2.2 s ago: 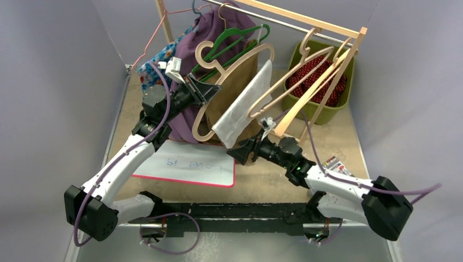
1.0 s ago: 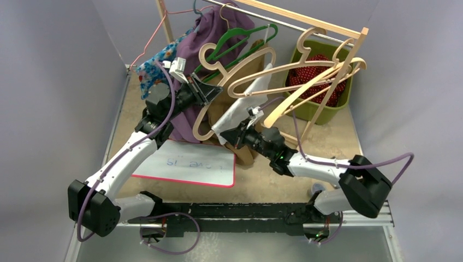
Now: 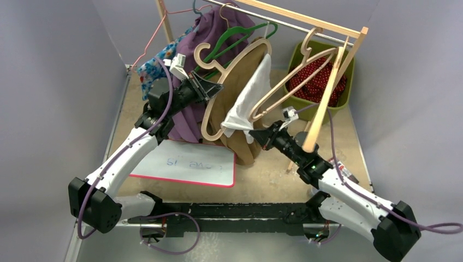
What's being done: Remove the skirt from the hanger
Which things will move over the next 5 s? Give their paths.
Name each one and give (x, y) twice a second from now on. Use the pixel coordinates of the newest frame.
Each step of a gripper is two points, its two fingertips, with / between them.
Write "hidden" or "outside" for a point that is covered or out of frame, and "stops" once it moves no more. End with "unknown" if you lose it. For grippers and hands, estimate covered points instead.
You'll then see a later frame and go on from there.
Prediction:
white skirt: (247, 101) (248, 105) (250, 113) (254, 111) (253, 132) (254, 139) (273, 144) (287, 144) (298, 143) (308, 141) (338, 112)
beige plastic hanger: (231, 85) (229, 90) (228, 90) (228, 84) (223, 75) (222, 73) (217, 79) (214, 86) (213, 92) (211, 98) (209, 101)
green hanger: (232, 51) (229, 52) (227, 54) (224, 56) stops
light wooden hanger: (327, 94) (336, 90) (333, 88) (335, 92) (330, 92) (323, 92) (321, 90) (319, 87) (318, 83) (317, 80) (323, 74)
robot's left gripper: (222, 86)/(223, 86) (221, 90)/(222, 89) (219, 88)/(220, 88) (219, 83)/(220, 83) (207, 72)/(207, 72) (205, 72)/(205, 72) (203, 80)/(204, 80) (202, 94)/(203, 94) (200, 100)/(201, 100) (198, 100)/(199, 101) (197, 103)/(198, 104)
robot's right gripper: (251, 130)/(251, 130) (264, 137)/(265, 137) (274, 149)/(274, 149) (280, 149)/(280, 149) (280, 150)/(280, 150) (285, 149)/(285, 149) (303, 135)/(303, 135) (344, 116)/(344, 116) (334, 104)/(334, 104) (346, 107)/(346, 107) (366, 73)/(366, 74)

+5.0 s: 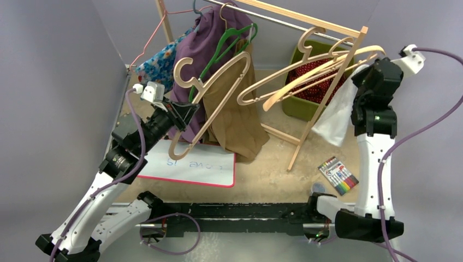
white skirt: (340, 110) (339, 86) (332, 83) (325, 81) stops
beige plastic hanger: (209, 101) (208, 101) (211, 104) (213, 106) (214, 107) (215, 106) (227, 102) (237, 85) (242, 68) (248, 60) (255, 57)
beige plastic hanger: (294, 72) (291, 77) (295, 79) (300, 81) (301, 82) (299, 79) (294, 81) (291, 81) (290, 80) (289, 78) (289, 75)
light wooden hanger: (323, 73) (323, 93) (324, 91) (326, 89) (327, 89) (326, 92) (320, 93) (314, 91) (312, 87) (313, 83) (318, 81)
robot's left gripper: (197, 103)/(198, 104) (196, 103)/(197, 104) (198, 104)/(199, 104) (199, 104)/(200, 104) (204, 107)/(205, 107) (206, 108)/(207, 108) (211, 101)/(212, 101) (229, 82)/(230, 82) (237, 58)/(238, 58) (242, 56)/(243, 56) (246, 54)/(247, 54)
robot's right gripper: (369, 69)/(369, 69) (365, 37)/(365, 37) (373, 15)/(373, 15) (356, 26)/(356, 26) (325, 78)/(327, 80) (329, 82)/(348, 94) (332, 93)/(354, 104) (328, 96)/(350, 105) stops

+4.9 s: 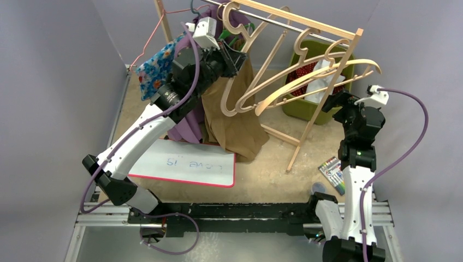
beige plastic hanger: (254, 58) (265, 55) (276, 59) (289, 72) (282, 76) (279, 73) stops
green hanger: (222, 57) (222, 57) (222, 57) (221, 57) (221, 57) (221, 57) (221, 57) (221, 57) (221, 57) (228, 60) (232, 58)
beige plastic hanger: (289, 75) (290, 78) (291, 80) (291, 81) (291, 81) (296, 84) (300, 85) stops
light wooden hanger: (318, 80) (314, 84) (315, 88) (313, 91) (312, 91) (319, 92) (326, 93) (326, 93) (321, 93) (321, 93) (317, 93)
robot's left gripper: (245, 54)/(246, 54) (254, 51)/(255, 51) (266, 57)/(267, 57) (284, 71)/(285, 71) (270, 75)/(284, 78) (220, 69)/(245, 75) (195, 39)/(218, 39) (210, 46)/(222, 47) (221, 42)/(227, 42) (229, 40)/(231, 40) (233, 37)/(234, 37)

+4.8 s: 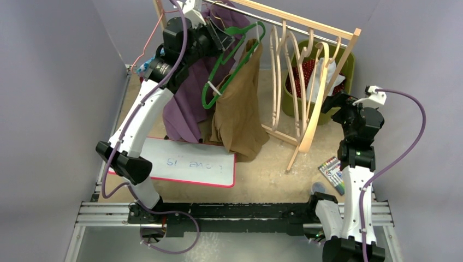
beige plastic hanger: (278, 74) (273, 73) (264, 73) (252, 74) (245, 75) (246, 74) (247, 74) (256, 72) (263, 69) (261, 67) (258, 66)
green hanger: (231, 59) (234, 58) (235, 62) (236, 69) (235, 74) (233, 76) (232, 78) (232, 80) (233, 81) (233, 87) (234, 91)
brown skirt: (239, 107) (243, 104) (244, 105) (243, 108) (243, 111) (242, 112) (241, 113) (242, 114) (243, 114) stops
beige plastic hanger: (301, 86) (297, 86) (289, 86) (278, 86) (271, 87) (271, 86) (271, 85) (276, 80) (281, 75) (279, 73) (278, 71)
light wooden hanger: (318, 93) (316, 93) (310, 94) (300, 97) (294, 99) (294, 100) (294, 102) (302, 89) (309, 76) (300, 81) (293, 84)
wooden clothes rack: (265, 67) (265, 67) (261, 67) (255, 68) (250, 69) (249, 71) (248, 72) (252, 66) (255, 61) stops
robot's left gripper: (232, 38)/(233, 38) (232, 36)/(233, 35) (231, 35)/(231, 35) (232, 47)/(233, 47) (230, 55)/(231, 55) (225, 56)/(227, 56) (225, 60)/(226, 60) (219, 58)/(220, 57) (227, 64)/(228, 63) (229, 73)/(230, 72) (229, 74)/(230, 74)
robot's right gripper: (325, 97)/(346, 105) (325, 97)/(346, 106) (324, 98)/(345, 106) (309, 110)/(327, 116) (304, 114)/(322, 119) (291, 128)/(304, 130) (285, 135)/(296, 139) (293, 114)/(304, 121) (295, 121)/(311, 120) (279, 136)/(289, 124) (241, 135)/(246, 123)

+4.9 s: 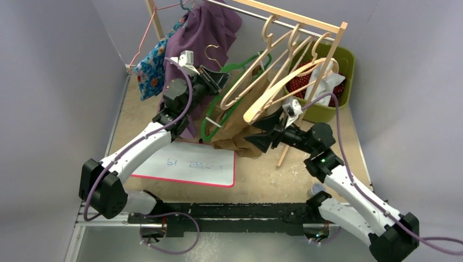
beige plastic hanger: (278, 71) (278, 71) (281, 69) (282, 68) (281, 69) (281, 69) (277, 68) (272, 68) stops
light wooden hanger: (292, 85) (298, 79) (302, 74) (304, 71) (303, 72) (302, 72) (304, 70) stops
robot's left gripper: (229, 73)/(230, 73) (229, 76)/(230, 76) (229, 76)/(230, 76) (229, 77)/(230, 76) (230, 78)/(231, 78) (230, 78)/(231, 78) (228, 76)/(229, 76) (225, 75)/(226, 75) (224, 76)/(225, 76) (221, 77)/(222, 77) (219, 75)/(220, 75)
robot's right gripper: (244, 136)/(250, 123) (228, 130)/(232, 121) (215, 127)/(218, 121) (209, 122)/(212, 116) (207, 120)/(209, 116) (206, 121)/(207, 120) (201, 121)/(201, 121) (201, 121)/(202, 120) (203, 119)/(203, 119) (197, 122)/(197, 122) (204, 120)/(207, 116)

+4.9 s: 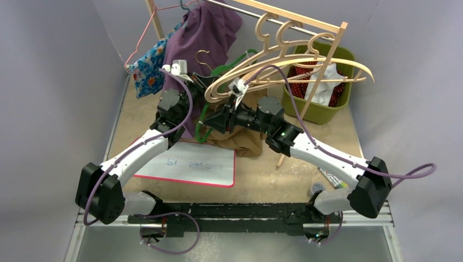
green hanger: (225, 91) (223, 90) (223, 90) (223, 90) (222, 89) (221, 88) (220, 88) (218, 88) (216, 91) stops
beige plastic hanger: (269, 69) (263, 64) (263, 64) (263, 64) (262, 63) stops
light wooden hanger: (307, 69) (305, 68) (304, 68) (304, 69) (303, 68) (303, 67) (302, 66) (300, 68) (297, 72) (303, 73) (301, 73)
robot's left gripper: (219, 75)/(220, 75) (218, 75)/(219, 75) (217, 75)/(218, 75) (218, 75)/(219, 75) (215, 73)/(216, 73) (213, 72)/(214, 72) (213, 73)/(214, 73) (210, 72)/(211, 72) (209, 76)/(210, 76) (209, 76)/(210, 76) (206, 79)/(207, 78)
robot's right gripper: (204, 121)/(206, 117) (203, 126)/(205, 123) (204, 124)/(204, 124) (203, 123)/(203, 123) (202, 124)/(202, 124) (197, 123)/(197, 123) (194, 126)/(194, 126) (193, 124)/(193, 124) (195, 129)/(195, 129) (197, 133)/(209, 119) (192, 146)/(202, 137)

